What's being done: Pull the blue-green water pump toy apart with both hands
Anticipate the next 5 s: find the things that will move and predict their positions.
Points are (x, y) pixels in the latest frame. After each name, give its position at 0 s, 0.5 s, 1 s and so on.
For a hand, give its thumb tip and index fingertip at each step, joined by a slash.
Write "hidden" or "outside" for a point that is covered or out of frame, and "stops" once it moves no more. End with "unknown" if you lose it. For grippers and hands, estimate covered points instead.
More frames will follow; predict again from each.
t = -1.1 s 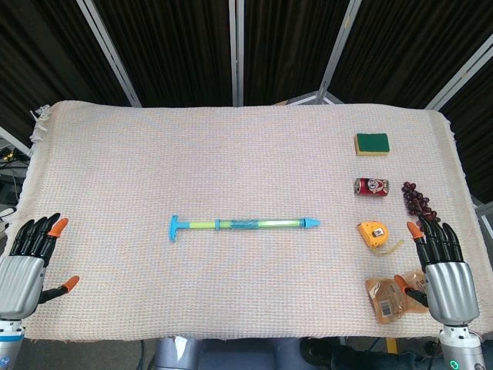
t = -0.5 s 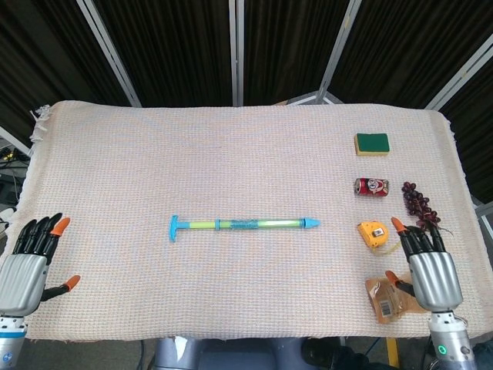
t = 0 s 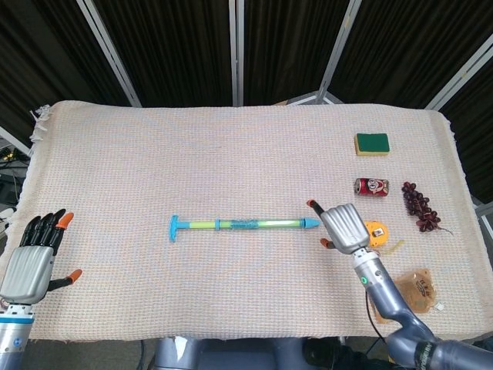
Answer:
blue-green water pump toy: (244, 225) (244, 225) (244, 225) (244, 226) (243, 228) (243, 227) (242, 227) (241, 227) (241, 224) (241, 219) (243, 214)
left robot hand: (81, 271)/(72, 214) (81, 269)/(73, 213) (81, 268)/(74, 212) (92, 264)/(88, 212) (139, 240)/(147, 209) (174, 236)/(183, 214) (185, 231)/(191, 216) (183, 231)/(188, 219) (180, 227)/(184, 216) (171, 221)/(174, 211) (152, 218)/(154, 209)
right robot hand: (321, 240)/(308, 203) (289, 236)/(279, 209) (285, 231)/(278, 212) (287, 231)/(282, 217) (287, 235)/(283, 222) (287, 235)/(283, 222) (286, 235)/(282, 222) (284, 235)/(281, 222) (289, 231)/(286, 218) (299, 226)/(297, 212) (320, 221)/(319, 207)

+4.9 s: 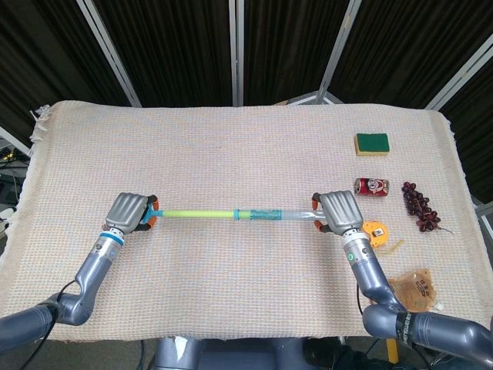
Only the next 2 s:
left robot hand: (155, 218)/(156, 209) (143, 219)/(144, 209) (142, 220)/(143, 210) (142, 228)/(146, 187) (121, 228)/(117, 177)
right robot hand: (316, 222)/(314, 208) (336, 216)/(336, 203) (342, 217)/(342, 203) (344, 224)/(340, 181) (363, 230)/(365, 177)

